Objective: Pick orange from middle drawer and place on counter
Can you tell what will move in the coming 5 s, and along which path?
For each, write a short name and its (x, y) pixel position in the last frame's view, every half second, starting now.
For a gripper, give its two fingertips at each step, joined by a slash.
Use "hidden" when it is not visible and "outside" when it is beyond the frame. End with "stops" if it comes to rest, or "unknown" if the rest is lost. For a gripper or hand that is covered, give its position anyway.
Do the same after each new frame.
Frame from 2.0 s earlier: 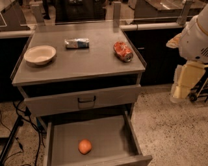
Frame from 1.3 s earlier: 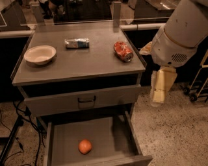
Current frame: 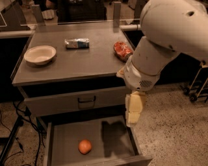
robot gripper: (131, 125)/(118, 75) (130, 127)/(118, 77) (125, 134)/(116, 87) (120, 140)/(114, 97) (118, 143)/(114, 102) (108, 146)/(106, 107) (103, 145)/(102, 106) (99, 147)/(99, 109) (87, 155)/(88, 120) (86, 158)/(87, 123) (86, 160)/(88, 126)

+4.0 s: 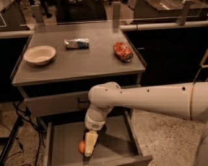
robot gripper: (87, 155)/(88, 120) (86, 158)/(87, 123) (86, 160)/(88, 126) (87, 161)/(89, 128) (88, 162)/(90, 129) (86, 160)/(89, 128) (84, 157)/(87, 126) (83, 158)/(86, 127) (82, 158)/(85, 128) (84, 163)/(87, 134) (84, 162)/(87, 132)

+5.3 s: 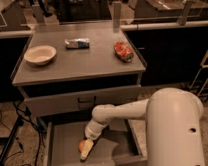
robot gripper: (83, 159)/(86, 129) (83, 158)/(87, 128) (82, 155)/(86, 126) (82, 156)/(86, 128) (83, 158)/(86, 130) (83, 159)/(85, 132) (82, 157)/(84, 136) (82, 153)/(83, 140) (82, 152)/(84, 139) (83, 151)/(84, 138) (84, 148)/(85, 136)

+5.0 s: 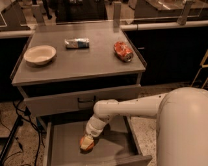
orange: (87, 143) (88, 139) (88, 137) (88, 134) (89, 131) (91, 127) (94, 121) (95, 115) (97, 109) (96, 97) (96, 85)
robot gripper: (84, 148)/(85, 136) (84, 144)/(86, 131) (84, 142)/(86, 128) (84, 139)/(86, 125) (85, 136)/(87, 121) (87, 132)/(89, 118) (89, 126)/(91, 112) (91, 121)/(93, 106) (92, 115)/(95, 100) (91, 104)/(94, 88) (90, 92)/(93, 77)

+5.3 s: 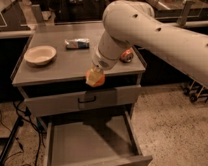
orange: (95, 77) (94, 71) (92, 65) (90, 58) (86, 55) (83, 56) (81, 58) (80, 58) (80, 58) (79, 57) (76, 56)
robot gripper: (90, 84)/(93, 69) (88, 77)/(91, 63) (87, 70)/(90, 57) (85, 63)/(88, 51) (82, 60)/(84, 47) (80, 61)/(81, 48) (78, 62)/(78, 50) (78, 62)/(78, 50) (77, 62)/(77, 50) (78, 63)/(77, 48) (80, 66)/(77, 42)

